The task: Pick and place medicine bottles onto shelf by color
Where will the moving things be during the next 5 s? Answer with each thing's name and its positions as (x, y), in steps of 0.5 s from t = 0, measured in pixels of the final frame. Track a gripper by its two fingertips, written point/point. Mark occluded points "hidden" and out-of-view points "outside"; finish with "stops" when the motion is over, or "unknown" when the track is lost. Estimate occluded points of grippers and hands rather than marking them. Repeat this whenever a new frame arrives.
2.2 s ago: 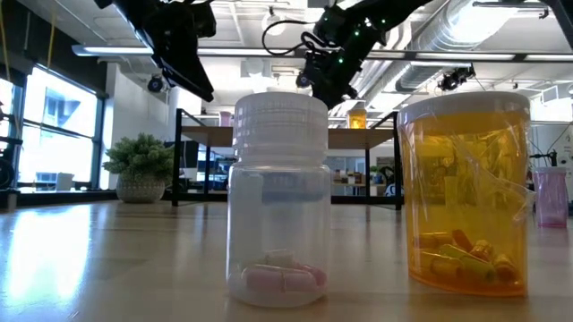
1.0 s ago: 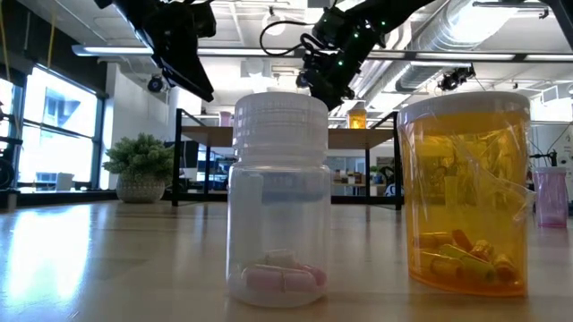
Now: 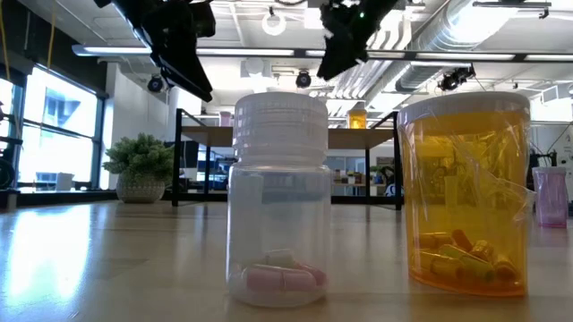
clear bottle with pink pills: (278, 199) (278, 199) (278, 199) (278, 199) (278, 199) (278, 199) (278, 199) (278, 199) (278, 199) (288, 148) (300, 88)
robot's left gripper: (211, 99)/(211, 92) (229, 80)/(218, 64) (228, 66)/(200, 42) (214, 55)/(161, 22) (236, 31)/outside (266, 51)/outside (305, 113)/(193, 80) (330, 144)/(227, 113) (341, 167)/(274, 154) (326, 158)/(289, 147) (339, 65)/(319, 40)
robot's right gripper: (319, 76)/(325, 79) (333, 31)/(339, 37) (344, 15)/(348, 24) (363, 17)/(368, 29) (385, 30)/(392, 43) (385, 17)/(392, 34) (384, 17)/(392, 34) (384, 17)/(391, 34) (384, 16)/(391, 33) stops

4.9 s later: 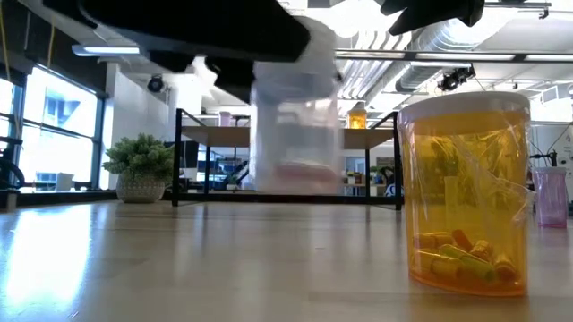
clear bottle with pink pills: (295, 106) (299, 47) (275, 40) (262, 92) (263, 113) (262, 117) stops
robot's left gripper: (337, 86)/(311, 60) (321, 17)/(319, 2) (277, 16)/(282, 10) (263, 84)/(270, 81) (263, 109)/(270, 108) (262, 113)/(269, 111) (261, 113)/(269, 112) stops
robot's right gripper: (384, 15)/(390, 33) outside/(383, 12) outside/(370, 8) outside/(351, 3) (335, 17)/(347, 22) (335, 29)/(346, 32) (333, 28)/(344, 33) (333, 28)/(344, 33) (332, 28)/(343, 33) (333, 27)/(344, 32) (341, 15)/(352, 21)

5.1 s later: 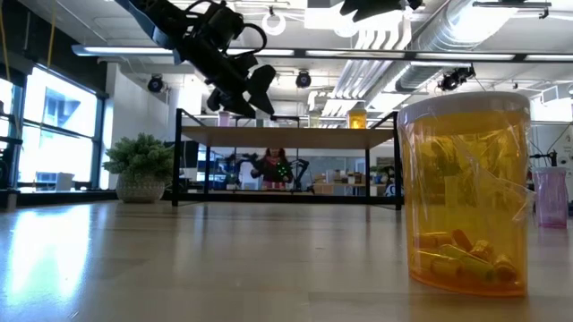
orange pill bottle with white cap: (465, 193) (465, 193) (465, 193) (465, 193) (465, 193) (465, 193) (465, 193) (463, 193) (461, 193) (460, 191) (444, 161)
robot's left gripper: (258, 116)/(272, 113) (259, 100)/(273, 96) (256, 66)/(266, 58) (256, 67)/(259, 56) (252, 49)/(249, 30) (248, 38)/(244, 12) (249, 27)/outside stops
robot's right gripper: (342, 15)/(352, 21) (342, 16)/(352, 21) (340, 16)/(348, 25) outside/(343, 19) outside/(360, 15) outside/(382, 23) outside/(391, 65) (509, 58)/(394, 110) (522, 159)/(399, 177) (496, 154)/(405, 171) (459, 108)/(395, 129)

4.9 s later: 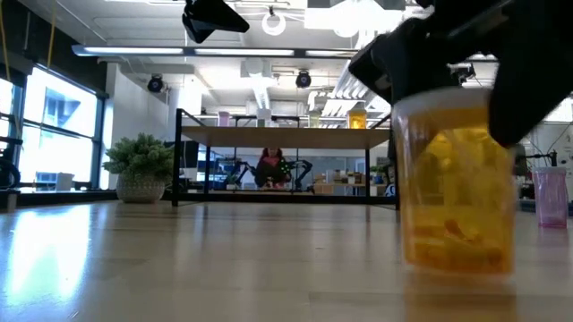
orange pill bottle with white cap: (455, 181) (400, 80) (356, 7) (359, 44) (361, 80) (364, 109) (365, 111) stops
robot's left gripper: (248, 28)/outside (248, 32)/(245, 5) (249, 31)/(246, 4) (249, 31)/(246, 3) (246, 35)/(242, 9) (245, 35)/(242, 9) (245, 35)/(242, 10) (245, 35)/(242, 10) (243, 39)/(238, 14) (243, 39)/(238, 14) (235, 44)/(230, 20)
robot's right gripper: (485, 140)/(409, 158) outside/(355, 14) outside (367, 6)/(377, 14) (354, 72)/(364, 77) (353, 106)/(363, 110) (358, 110)/(368, 114) (357, 109)/(368, 114) (356, 107)/(368, 111) (360, 83)/(371, 88) (377, 69)/(385, 76)

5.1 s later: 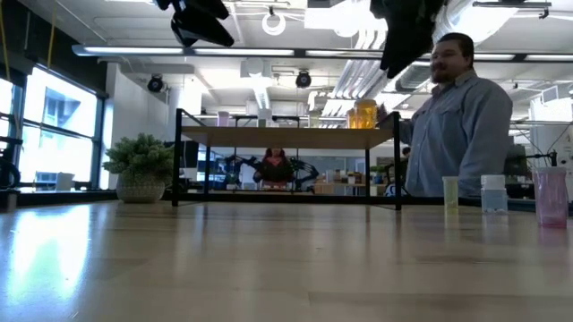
slim pale yellow pill bottle: hidden hidden hidden hidden hidden hidden hidden hidden hidden (132, 116) (190, 96)
robot's left gripper: (232, 42)/(227, 18) (153, 51)/(144, 24) (25, 48)/outside outside outside outside outside outside outside (109, 113)/(110, 105) (201, 84)/(205, 79)
robot's right gripper: (382, 71)/(389, 79) (380, 74)/(385, 86) (371, 77)/(377, 88) stops

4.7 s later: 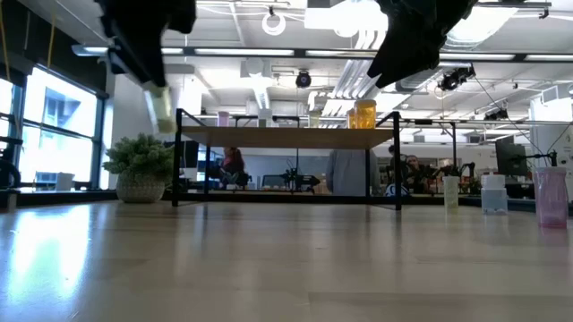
slim pale yellow pill bottle: (158, 106) (211, 89) (214, 79) (218, 69) (222, 68) (223, 67) (224, 67) (235, 76) (270, 64) (304, 84) (314, 95)
robot's left gripper: (161, 97)/(163, 89) (209, 81)/(213, 76) (214, 70)/(217, 63) (215, 62)/(217, 54) (221, 58)/(222, 50) (220, 58)/(222, 50) (221, 58)/(222, 50) (221, 61)/(223, 51) (222, 58)/(221, 49) (216, 64)/(215, 54) (217, 77)/(217, 68)
robot's right gripper: (369, 77)/(377, 87) (359, 68)/(368, 78) (296, 30)/(303, 42) (239, 50)/(248, 63) (215, 66)/(226, 76) (219, 70)/(225, 75) (221, 73)/(225, 76) (231, 86)/(235, 88) (267, 70)/(271, 71) (305, 95)/(308, 96) (306, 102)/(311, 104)

